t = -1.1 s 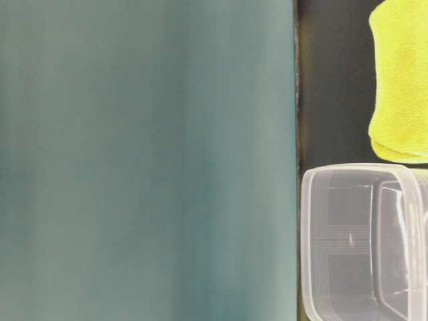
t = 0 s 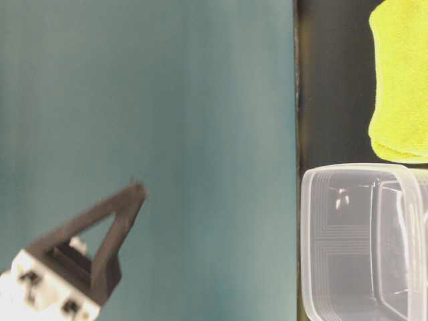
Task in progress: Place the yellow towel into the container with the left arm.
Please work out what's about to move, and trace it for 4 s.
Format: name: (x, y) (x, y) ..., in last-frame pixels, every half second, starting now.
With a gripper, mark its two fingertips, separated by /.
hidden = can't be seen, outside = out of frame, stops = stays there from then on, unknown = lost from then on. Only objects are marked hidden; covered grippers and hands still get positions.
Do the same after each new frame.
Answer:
yellow towel: (405, 80) (405, 80) (405, 80) (407, 79) (413, 74) (303, 157) (222, 232) (262, 253) (344, 248)
black robot gripper: (134, 182)/(146, 192) (256, 114)/(267, 124) (376, 48)/(386, 58) (427, 53)/(427, 66) (427, 57)/(427, 59) (296, 153)/(299, 156) (197, 237)/(202, 240) (239, 256)/(245, 260) (268, 248)/(286, 263)

